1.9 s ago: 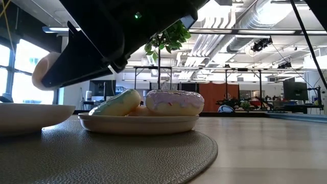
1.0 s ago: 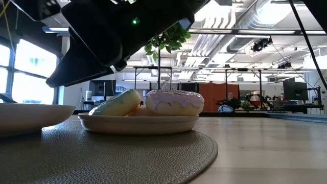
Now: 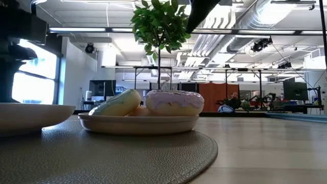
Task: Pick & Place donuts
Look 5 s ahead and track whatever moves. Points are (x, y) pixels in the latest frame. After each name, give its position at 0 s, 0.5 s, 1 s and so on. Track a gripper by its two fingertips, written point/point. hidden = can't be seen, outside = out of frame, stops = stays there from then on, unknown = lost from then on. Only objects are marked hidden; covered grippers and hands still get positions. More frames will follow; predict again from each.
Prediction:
red frosted donut: hidden hidden (60, 110) (62, 110) (54, 107) (67, 92) (52, 73) (44, 50) (40, 32) (43, 19) (51, 17)
purple frosted donut: (175, 103) (179, 103) (180, 103) (180, 103) (181, 103) (185, 103) stops
blue frosted donut: (115, 106) (121, 106) (123, 106) (123, 106) (124, 106) (128, 106) stops
orange donut: (143, 113) (147, 113) (148, 113) (148, 113) (149, 113) (153, 113) stops
small rimmed beige plate: (138, 124) (144, 124) (146, 124) (146, 124) (148, 124) (152, 124) stops
large cream plate: (21, 119) (27, 118) (29, 118) (29, 118) (29, 118) (33, 119) stops
robot's left gripper: (3, 114)/outside (25, 115)/(17, 121) (34, 114)/(32, 116) (49, 107)/(40, 113) (46, 120)/(45, 121) (58, 100)/(58, 100) (39, 82)/(39, 82) (19, 57)/(19, 57) (25, 42)/(25, 42) (25, 29)/(25, 29) (39, 25)/(39, 25)
robot's right gripper: (188, 32)/(187, 34) (191, 36)/(191, 37) (193, 35)/(193, 37) (194, 34)/(193, 36) (194, 35)/(193, 36) (194, 35)/(193, 36) (192, 34)/(191, 35) (126, 29)/(126, 32) (75, 4)/(77, 16) (53, 9)/(56, 22) (53, 1)/(53, 18)

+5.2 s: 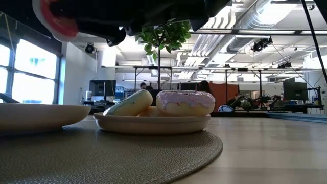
red frosted donut: (55, 19) (69, 40) (82, 61) (76, 83) (62, 99) hidden hidden hidden hidden hidden hidden
robot's left gripper: (57, 35)/(57, 35) (63, 55)/(57, 51) (53, 67)/(46, 57) (56, 45)/(54, 35) (63, 26)/(62, 15) (63, 27)/(61, 15) (62, 27)/(59, 15) (62, 26)/(59, 15) (62, 26)/(59, 14) (62, 26)/(58, 14) (62, 23)/(58, 11)
robot's right gripper: (50, 5)/(52, 16) (65, 41)/(65, 42) (85, 65)/(86, 65) (68, 80)/(68, 80) (59, 105)/(62, 105) (47, 99)/(57, 104) (57, 101)/(65, 102) (68, 78)/(72, 81) (65, 108)/(69, 105) (66, 115)/(68, 113) (26, 67)/(27, 68)

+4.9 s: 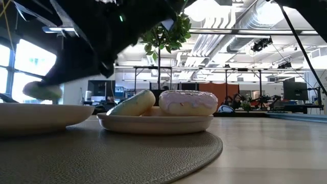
green frosted donut: (43, 91) (31, 72) (38, 33) (40, 33) (38, 31) (33, 28) (17, 66) (2, 105) (3, 103) (5, 101) (6, 99)
robot's left gripper: (62, 24)/(58, 12) (28, 13)/outside (11, 40)/outside (29, 37)/(9, 34) (31, 37)/(11, 34) (27, 32)/(20, 31) (13, 38)/(13, 37) outside outside outside outside
robot's right gripper: (41, 81)/(42, 81) (31, 58)/(32, 59) (41, 21)/(41, 21) (41, 19)/(41, 20) (40, 15)/(40, 16) (35, 10)/(36, 14) (74, 17)/(75, 31) outside outside outside outside

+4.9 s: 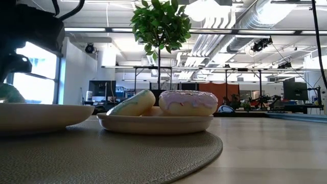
robot's left gripper: outside outside (8, 102)/outside (82, 51)/(78, 48) (84, 50)/(82, 48) (87, 49)/(84, 47) (93, 45)/(91, 42) stops
robot's right gripper: outside outside outside (259, 13)/(251, 22) outside/(326, 71) outside outside outside outside outside outside

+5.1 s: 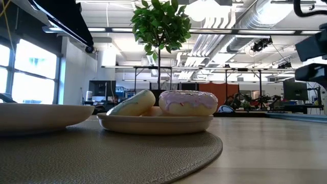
yellow frosted donut: hidden hidden hidden (181, 21) (88, 74) (58, 100) (53, 108) (49, 109) hidden hidden (72, 47)
robot's left gripper: (93, 44)/(92, 41) (91, 45)/(89, 41) (93, 40)/(92, 35) outside outside outside outside outside outside outside outside
robot's right gripper: outside outside outside (170, 18)/(170, 19) (77, 86)/(78, 87) (60, 105)/(65, 109) (60, 88)/(68, 94) (48, 89)/(55, 90) (56, 106)/(61, 106) (60, 117)/(61, 117) (69, 34)/(70, 35)

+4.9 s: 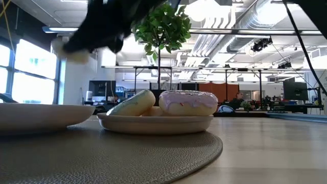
yellow frosted donut: (71, 51) (78, 33) (81, 24) (77, 24) (72, 25) (58, 36) (52, 60) (64, 90) (62, 105) hidden hidden
robot's left gripper: outside outside (27, 22)/(23, 22) (65, 14)/(50, 17) (67, 17)/(61, 19) (50, 27)/(50, 26) (38, 70)/(38, 70) (63, 91)/(63, 91) (71, 102)/(68, 98) (62, 108)/(57, 102) (64, 110)/(59, 106)
robot's right gripper: (65, 51)/(66, 52) (82, 29)/(82, 29) (81, 22)/(81, 23) (68, 11)/(68, 12) (68, 19)/(69, 22) (77, 20)/(80, 35) (149, 23)/(149, 34) (171, 12)/(168, 22) (214, 23)/(209, 32) (214, 22)/(209, 31) (216, 20)/(210, 30)

